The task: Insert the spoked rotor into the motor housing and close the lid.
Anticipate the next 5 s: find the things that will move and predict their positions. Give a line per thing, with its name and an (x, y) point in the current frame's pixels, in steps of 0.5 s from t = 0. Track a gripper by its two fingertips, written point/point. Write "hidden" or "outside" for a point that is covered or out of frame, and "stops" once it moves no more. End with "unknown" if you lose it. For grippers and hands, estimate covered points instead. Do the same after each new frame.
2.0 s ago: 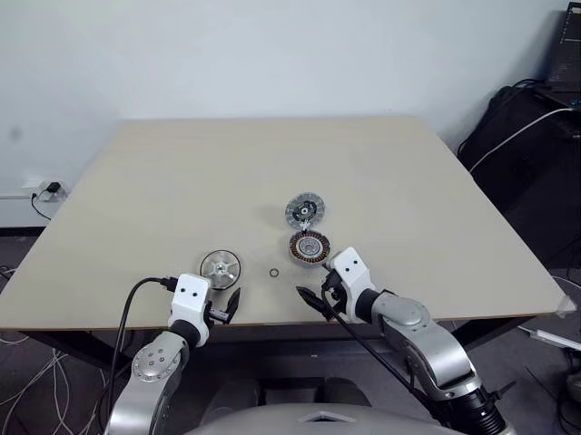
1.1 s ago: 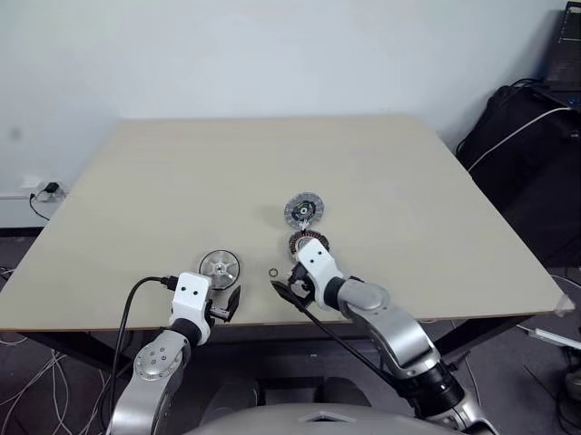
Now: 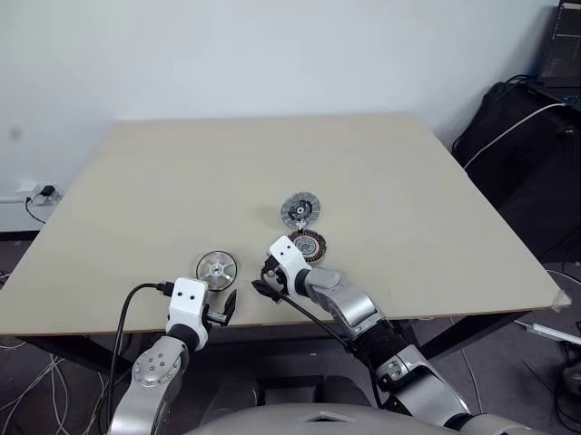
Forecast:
small metal ring: (271, 274) (271, 274) (271, 244) hidden hidden hidden hidden hidden hidden hidden hidden
right gripper: (252, 283)/(271, 261) (270, 275)/(274, 271) (269, 246)/(274, 241) (287, 237)/(292, 234) (296, 242)/(300, 238) stops

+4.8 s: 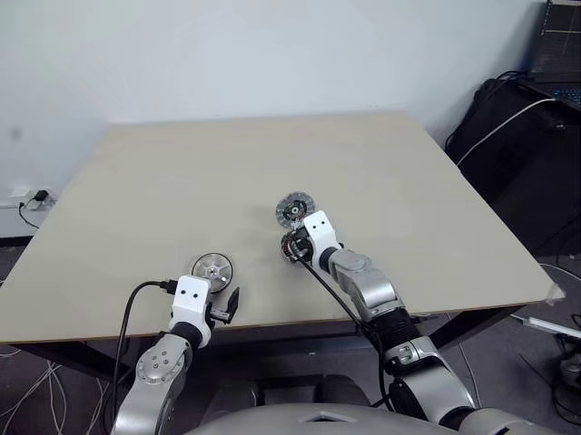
right gripper: (293, 245)/(300, 241) (292, 239)/(299, 234) (292, 234)/(298, 230) (291, 233)/(298, 229) (289, 241)/(294, 237) (290, 245)/(296, 241) (292, 239)/(298, 236) (294, 234)/(299, 230) (294, 236)/(299, 232) (293, 239)/(298, 236) (294, 244)/(298, 240)

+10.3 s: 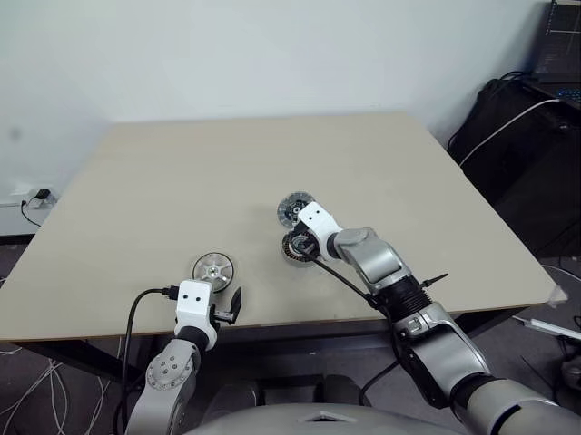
spoked metal rotor: (212, 273) (212, 273) (214, 272) (215, 271) (218, 270) (220, 266) (221, 263) (258, 235) (294, 226) (306, 231) (310, 241)
left gripper: (200, 284)/(241, 287) (200, 284)/(241, 287) (172, 268)/(212, 267) (178, 275)/(212, 269) (201, 282)/(228, 273) (207, 274)/(223, 265) (212, 264)/(215, 257) (247, 235)/(247, 229) (282, 224)/(282, 219) (295, 228)/(295, 223) (299, 237)/(300, 232)
right gripper: (292, 237)/(297, 234) (291, 232)/(296, 228) (286, 241)/(290, 237) (298, 247)/(301, 244) (299, 247)/(302, 244) (300, 248)/(304, 245) (302, 249)/(306, 245) (308, 259)/(312, 256) (326, 272)/(331, 269) (337, 272)/(342, 270) (340, 272)/(344, 270)

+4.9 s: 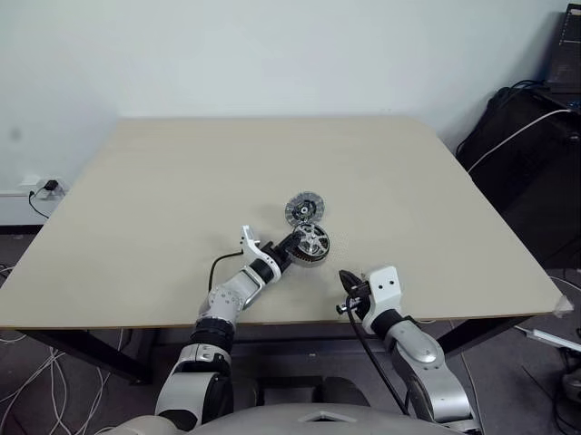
spoked metal rotor: (310, 241) (310, 241) (310, 241) (309, 239) (307, 240) (281, 241) (261, 241) (247, 247) stops
left gripper: (299, 237)/(300, 232) (299, 238)/(300, 232) (300, 239)/(301, 233) (297, 227)/(297, 221) (288, 237)/(290, 240) (267, 240)/(276, 242) (250, 241)/(265, 243) (242, 241)/(258, 242) (220, 251)/(245, 243) (231, 245)/(242, 238) (243, 240)/(244, 233)
right gripper: (340, 272)/(344, 270) (339, 272)/(344, 270) (339, 273)/(343, 271) (336, 270)/(340, 268) (334, 269)/(339, 267) (327, 264)/(331, 261) (320, 259)/(325, 256) (316, 260)/(320, 257) stops

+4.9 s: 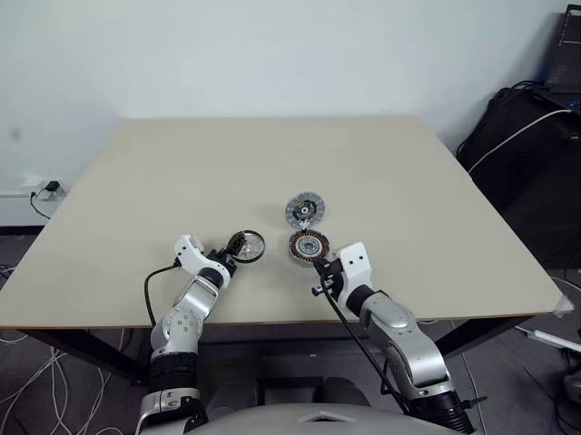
spoked metal rotor: (247, 247) (249, 246) (252, 244) (259, 236) (266, 227) (283, 231) (299, 237) (309, 240) stops
left gripper: (241, 240)/(242, 233) (247, 241)/(248, 234) (251, 242)/(252, 237) (254, 236)/(257, 234) (256, 230)/(261, 232) (271, 231)/(279, 236) (290, 235)/(294, 242) (300, 237)/(302, 245) (302, 235)/(305, 245) (301, 234)/(306, 247) (298, 231)/(305, 252)

